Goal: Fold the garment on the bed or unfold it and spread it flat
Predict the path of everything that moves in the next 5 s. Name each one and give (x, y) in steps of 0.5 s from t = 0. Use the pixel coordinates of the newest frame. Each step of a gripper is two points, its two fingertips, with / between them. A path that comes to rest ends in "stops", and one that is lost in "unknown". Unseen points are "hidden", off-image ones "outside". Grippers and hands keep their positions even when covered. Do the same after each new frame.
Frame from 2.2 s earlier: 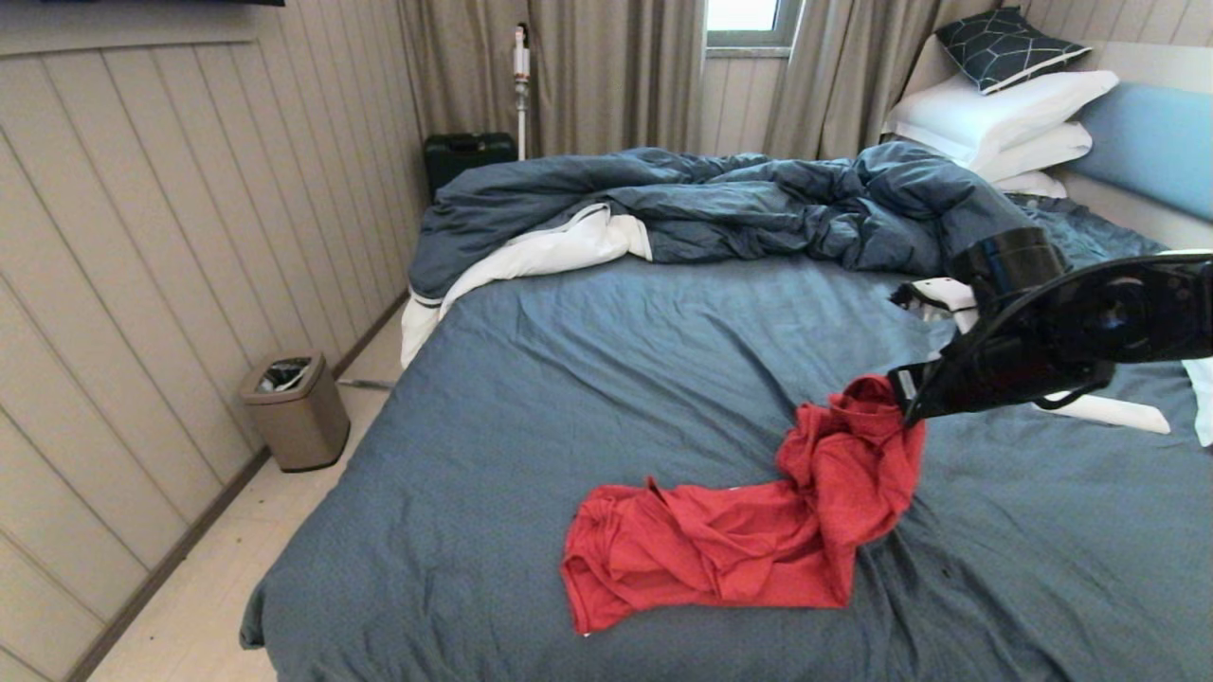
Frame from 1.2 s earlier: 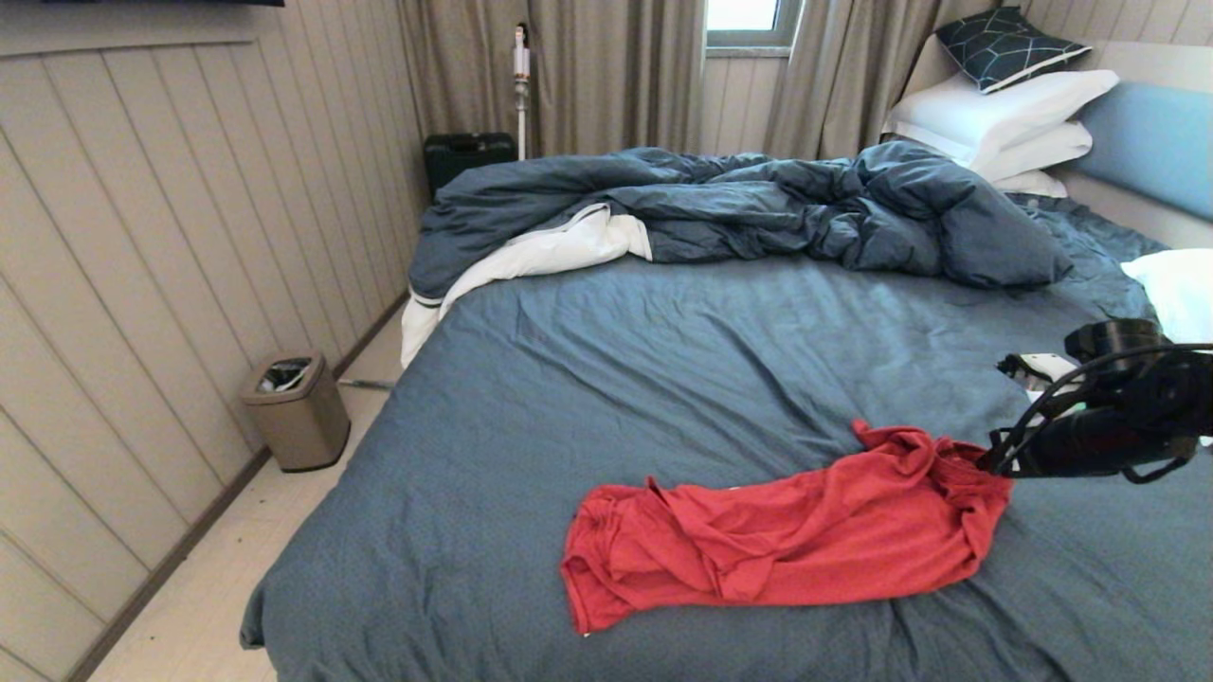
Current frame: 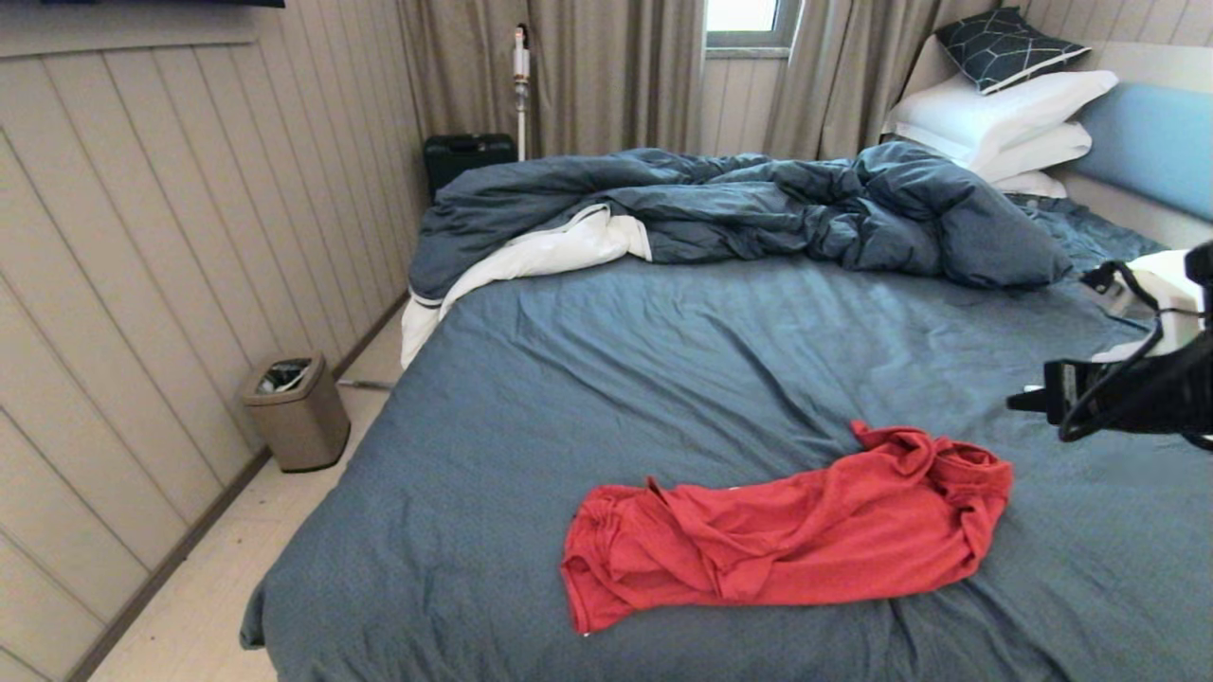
red shirt: (792, 532) (792, 532) (792, 532) (792, 532) (792, 532) (792, 532) (793, 532) (781, 528) (728, 518) (642, 514) (635, 513)
robot's left gripper: outside (221, 503)/(224, 503) (498, 536)/(546, 538) (546, 558)/(617, 575) (551, 545)/(630, 556) (560, 538)/(641, 547) (584, 545)/(617, 550) (592, 535)/(594, 535) (493, 490)/(496, 490) (409, 484)/(411, 484) (393, 479)/(430, 480)
robot's right gripper: (1005, 402)/(1008, 402) (917, 357)/(920, 358) (900, 322)/(903, 322) stops

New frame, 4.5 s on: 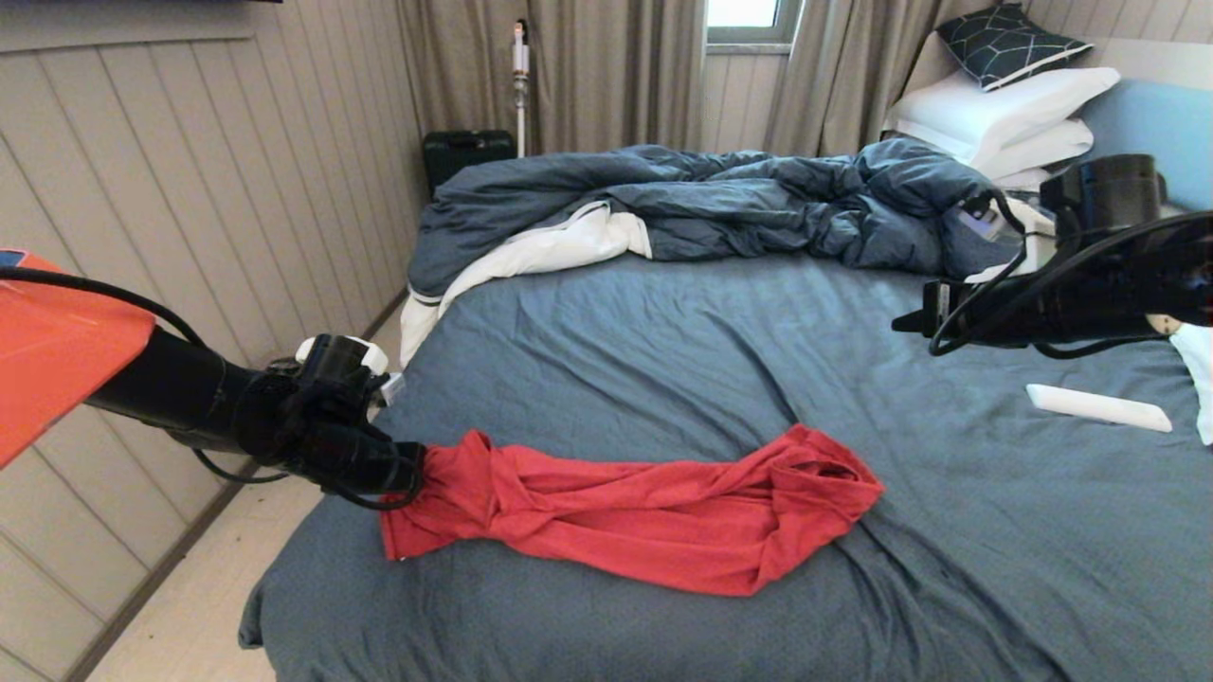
red shirt: (637, 513) (635, 513) (635, 513) (635, 513) (635, 513) (635, 513) (635, 513) (635, 513) (629, 508) (621, 499) (612, 491)
robot's left gripper: (408, 484)/(411, 484) (392, 477)/(432, 479) (374, 447)/(440, 450) (459, 425)/(499, 432) (482, 425)/(485, 425) (463, 426)/(507, 433) (447, 432)/(508, 441) (458, 441)/(496, 447) (483, 405)/(485, 406) (475, 331)/(476, 331) (484, 318)/(485, 318)
robot's right gripper: (897, 323)/(899, 323) (895, 326)/(898, 326) (894, 328)/(896, 329) (894, 329)/(896, 330) (895, 327)/(898, 328) (892, 331)/(894, 332) (886, 340)/(888, 340) (884, 342)/(886, 343) (884, 342)/(886, 343) (882, 346)/(884, 347) (878, 352)/(880, 352)

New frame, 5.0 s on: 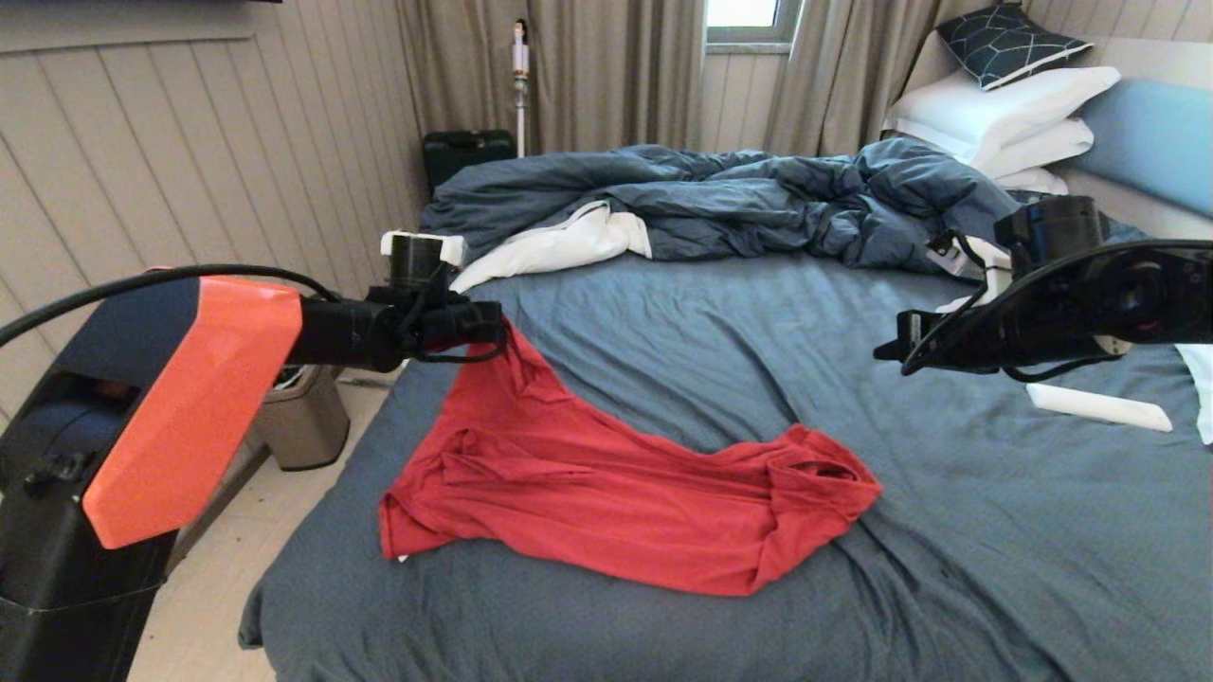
robot's left gripper: (484, 318)/(485, 318) (485, 339)/(486, 339) (471, 338)/(498, 339) (447, 319)/(500, 319) (432, 367)/(489, 370) (461, 410)/(463, 410) (469, 432)/(494, 431) (468, 458)/(526, 455) (471, 469)/(538, 465) (489, 467)/(521, 465) (499, 455)/(500, 455)

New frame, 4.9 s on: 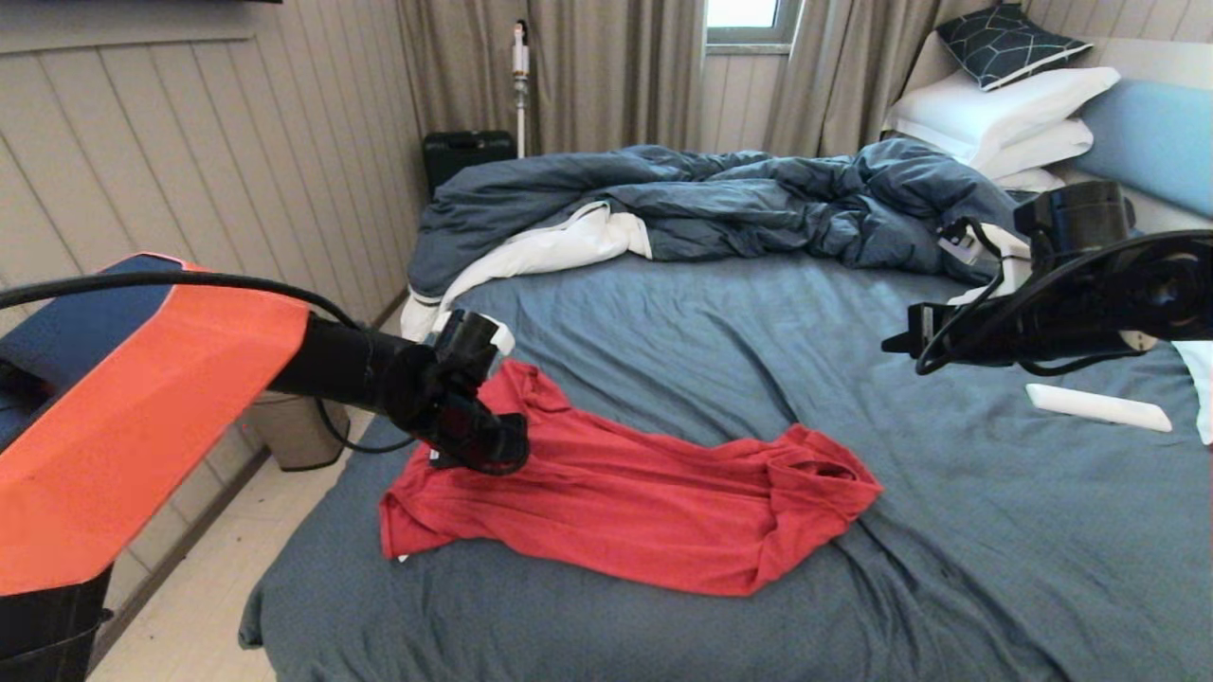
red shirt: (616, 494) (613, 498) (597, 519) (595, 530) stops
robot's left gripper: (501, 458)/(503, 458) (478, 518)/(480, 518) (475, 678)/(477, 679) outside outside outside (473, 618)/(564, 639) (524, 481)/(526, 481) (488, 435)/(490, 435) (480, 423)/(482, 423) (492, 438)/(493, 437)
robot's right gripper: (886, 344)/(888, 345) (887, 341)/(890, 341) (887, 341)/(889, 341) (887, 342)/(889, 342) (885, 345)/(887, 345) (885, 345)/(887, 345) (875, 352)/(878, 352) (870, 355)/(872, 355) (850, 369)/(852, 369) (825, 446)/(828, 446) (772, 478)/(774, 478)

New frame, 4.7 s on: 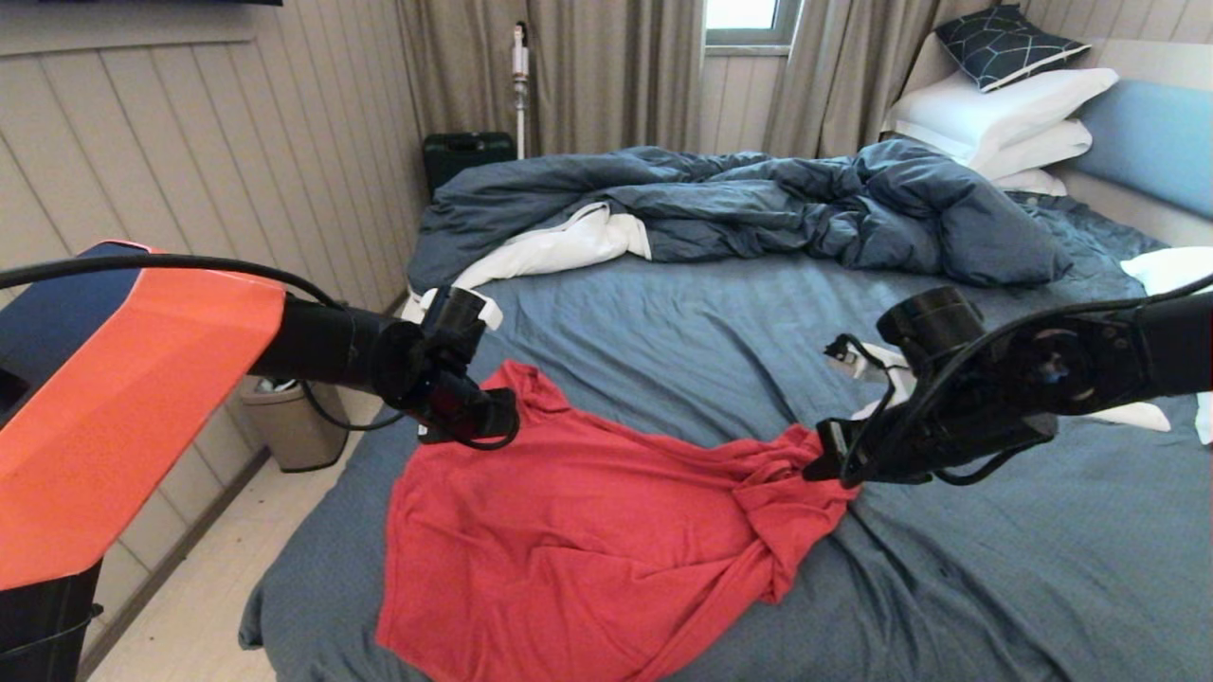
red shirt: (593, 536) (593, 536) (593, 536) (593, 536) (594, 536) (605, 537) (619, 542) (633, 549) (646, 556) stops
robot's left gripper: (486, 430)/(487, 430) (493, 441)/(495, 441) (497, 446)/(499, 446) (499, 451)/(501, 451) (500, 453)/(501, 453) (502, 457)/(504, 457) (504, 459)/(506, 459) (508, 462)/(509, 462) (508, 461)/(510, 461) (506, 450)/(508, 450) (500, 439)/(502, 439)
robot's right gripper: (805, 475)/(808, 475) (764, 489)/(769, 489) (745, 505)/(793, 495) (734, 506)/(799, 490) (765, 507)/(788, 501) (820, 524)/(822, 523) (923, 612)/(926, 611) (962, 625)/(967, 624) (937, 625)/(1001, 608) (913, 499)/(1002, 489) (900, 463)/(924, 462)

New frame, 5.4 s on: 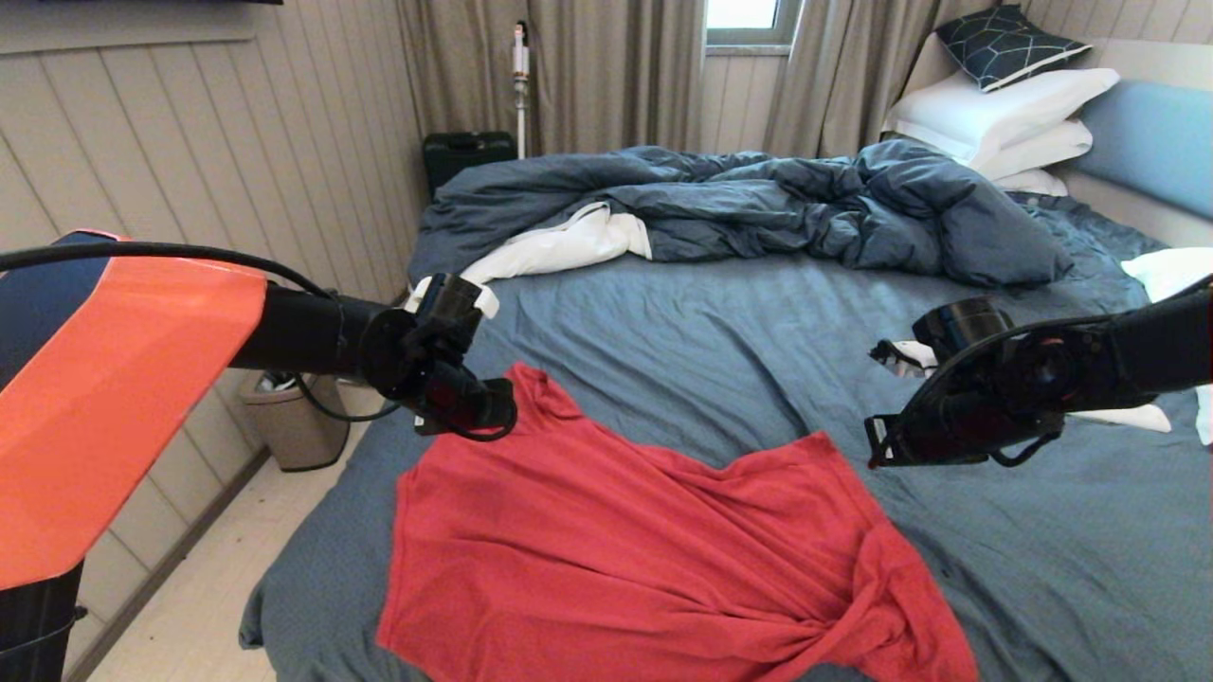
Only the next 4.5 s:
robot's left gripper: (485, 422)/(486, 421) (483, 422)/(484, 422) (479, 419)/(480, 419) (479, 421)/(480, 421) (456, 415)/(460, 415) (434, 410)/(477, 406) (430, 418)/(485, 413) (467, 421)/(468, 421) (470, 402)/(471, 402) (457, 351)/(459, 351)
robot's right gripper: (879, 456)/(885, 456) (826, 437)/(874, 435) (806, 447)/(853, 444) (825, 448)/(827, 448) (830, 434)/(832, 434) (830, 433)/(832, 433) (830, 433)/(832, 433) (829, 433)/(831, 433) (830, 409)/(832, 409) (836, 371)/(838, 371)

